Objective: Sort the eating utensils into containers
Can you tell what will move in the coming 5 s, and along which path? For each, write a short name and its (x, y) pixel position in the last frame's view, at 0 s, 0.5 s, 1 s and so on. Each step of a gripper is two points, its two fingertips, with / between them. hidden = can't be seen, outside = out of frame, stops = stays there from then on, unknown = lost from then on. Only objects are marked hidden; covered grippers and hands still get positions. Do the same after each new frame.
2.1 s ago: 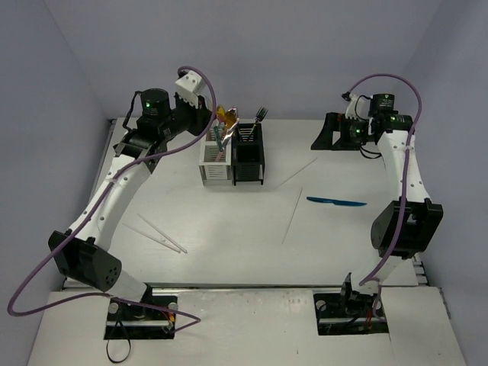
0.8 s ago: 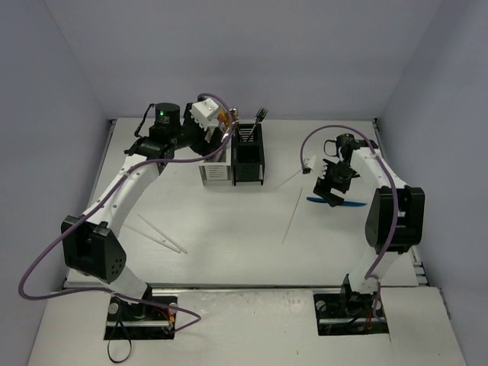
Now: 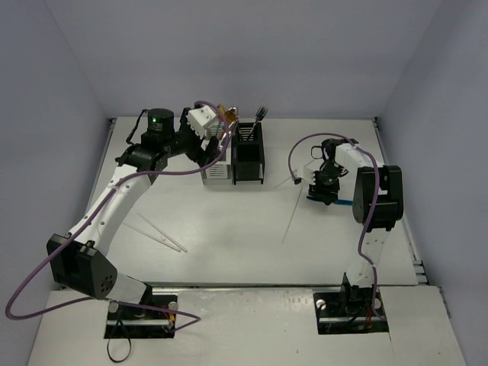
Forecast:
blue knife: (336, 201) (336, 199) (326, 205) (309, 207) (297, 209) (302, 207) (300, 208) (299, 211) (300, 227) hidden hidden
robot's left gripper: (205, 135)/(220, 153) (204, 135)/(220, 153) (200, 134)/(217, 154) (230, 156)/(233, 185) (278, 216)/(263, 231) (308, 222)/(293, 232) (308, 225)/(304, 227) (307, 225)/(306, 226) (301, 234)/(299, 235) (306, 202)/(305, 204) (246, 124)/(247, 126)
robot's right gripper: (327, 205)/(326, 196) (329, 200)/(328, 198) (318, 205)/(318, 202) (301, 199)/(302, 197) (290, 202)/(292, 202) (298, 200)/(300, 201) (298, 200)/(300, 201) (298, 202)/(299, 203) (294, 189)/(303, 197) (318, 163)/(329, 169) (321, 165)/(332, 170)

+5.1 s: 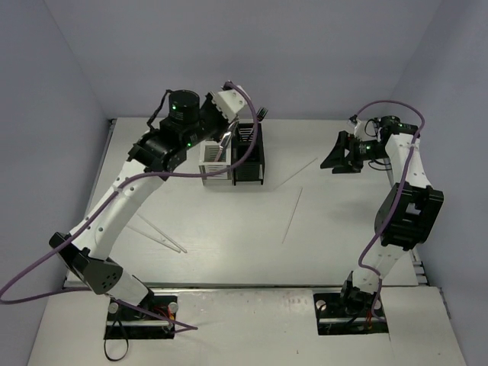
blue knife: hidden (217, 124) (217, 138) (223, 143) stops
robot's left gripper: (232, 114)/(234, 115) (216, 113)/(218, 114) (218, 126)/(219, 127) (202, 124)/(216, 134) (168, 197)/(173, 211) (167, 224)/(164, 238) (171, 225)/(168, 237) (172, 227)/(168, 237) (172, 219)/(170, 228) (175, 225)/(171, 234) (174, 226)/(172, 228)
robot's right gripper: (321, 167)/(331, 171) (321, 172)/(332, 175) (322, 174)/(333, 177) (314, 178)/(325, 178) (310, 185)/(321, 179) (310, 189)/(321, 182) stops

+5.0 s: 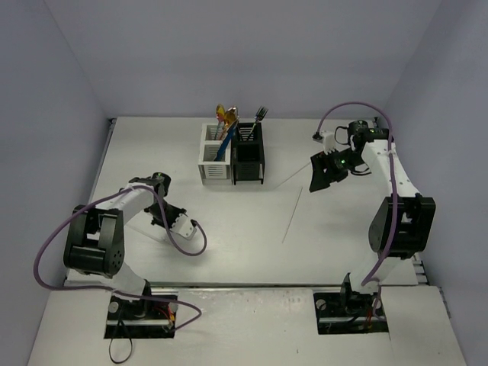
white chopstick: hidden hidden hidden (208, 222) (215, 215) (221, 214) (223, 214) (234, 205) (292, 147) (300, 130) (265, 124)
robot's left gripper: (174, 226)/(172, 228) (180, 224)/(179, 226) (194, 205)/(193, 206) (207, 219)/(206, 220) (218, 224)/(216, 225) (224, 224)/(223, 224) (226, 226)/(225, 227) (235, 214)/(219, 223) (224, 195)/(214, 218) (200, 185)/(211, 214) (173, 200)/(194, 215)
robot's right gripper: (310, 191)/(321, 185) (310, 189)/(320, 183) (292, 187)/(300, 182) (246, 200)/(248, 195) (226, 198)/(227, 196) (218, 204)/(218, 203) (215, 204)/(215, 204) (223, 201)/(224, 201) (289, 138)/(291, 137) (303, 121)/(304, 120) (255, 112)/(257, 112)

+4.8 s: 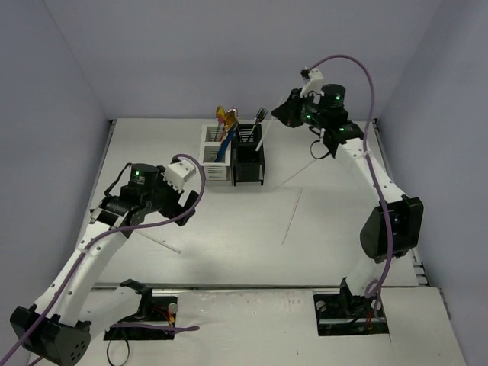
white chopstick: (270, 124) (255, 125) (238, 141) (237, 147) (238, 149) (238, 149) (238, 149) (238, 149) hidden hidden hidden
white chopstick: (152, 238) (152, 238) (152, 238) (152, 238) (152, 238) (152, 238) hidden (207, 210) (211, 209) (215, 207) (237, 170)
robot's left gripper: (174, 194)/(195, 211) (161, 201)/(184, 214) (158, 202)/(169, 219) (166, 229)/(161, 244) (172, 233)/(165, 246) (170, 235)/(168, 238) (181, 220)/(179, 221) (197, 214)/(196, 215) (215, 220)/(213, 220) (228, 211)/(206, 219) (211, 176)/(207, 205)
robot's right gripper: (273, 112)/(275, 111) (254, 117)/(256, 117) (237, 151)/(248, 143) (250, 136)/(263, 129) (289, 115)/(302, 114) (295, 115)/(306, 114) (293, 122)/(303, 122) (230, 167)/(236, 164) (202, 180)/(208, 180) (204, 179)/(205, 179) (280, 102)/(281, 102)

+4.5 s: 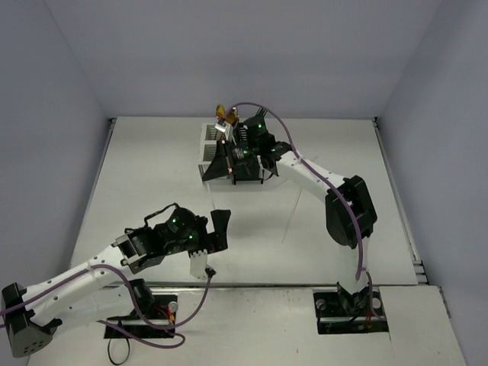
white chopstick: (213, 209) (236, 173) (258, 136) (259, 127) (254, 136) (247, 141) stops
white chopstick: (292, 215) (292, 215) (292, 215) (292, 215) (292, 215) (292, 215) (292, 215) (292, 215) hidden hidden (262, 143)
robot's left gripper: (228, 212)/(207, 220) (212, 178)/(205, 206) (184, 190)/(206, 207) (181, 206)/(204, 216) (173, 202)/(197, 209) (181, 198)/(202, 208) (192, 194)/(212, 205) (193, 194)/(213, 205) (190, 189)/(210, 199) (186, 183)/(207, 192) (177, 179)/(199, 185)
robot's right gripper: (203, 179)/(204, 179) (277, 106)/(279, 106) (270, 99)/(272, 99) (258, 107)/(260, 107) (245, 129)/(258, 125) (324, 108)/(334, 99) (314, 196)/(313, 183) (295, 220)/(288, 214) (292, 219)/(288, 217) (287, 224)/(284, 222) (264, 167)/(263, 164)

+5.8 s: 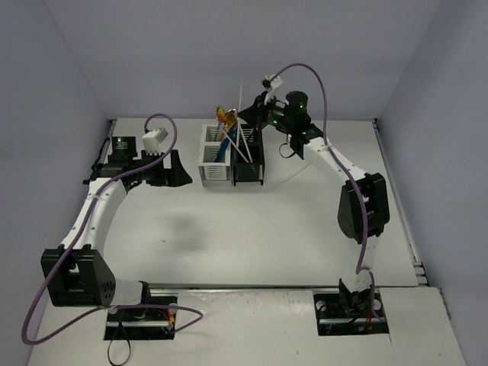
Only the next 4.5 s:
white chopstick: (239, 118) (244, 136) (243, 142) stops
white chopstick: (296, 173) (296, 173) (296, 173) (296, 173) (296, 173) (296, 173) (305, 185) (312, 195) (278, 169) (266, 188)
robot's left gripper: (172, 178)/(192, 179) (173, 179)/(193, 180) (173, 179)/(193, 181) (173, 179)/(193, 180) (169, 179)/(189, 180) (167, 180)/(187, 181) (163, 180)/(183, 181) (162, 179)/(182, 181) (195, 162)/(198, 194) (255, 205)/(237, 219)
robot's right gripper: (238, 114)/(239, 113) (243, 136)/(245, 134) (281, 121)/(285, 117) (306, 140)/(315, 142) (304, 149)/(314, 153) (304, 159)/(314, 163) (311, 169)/(313, 169) (318, 177)/(320, 178) (270, 155)/(272, 155) (259, 175)/(261, 175)

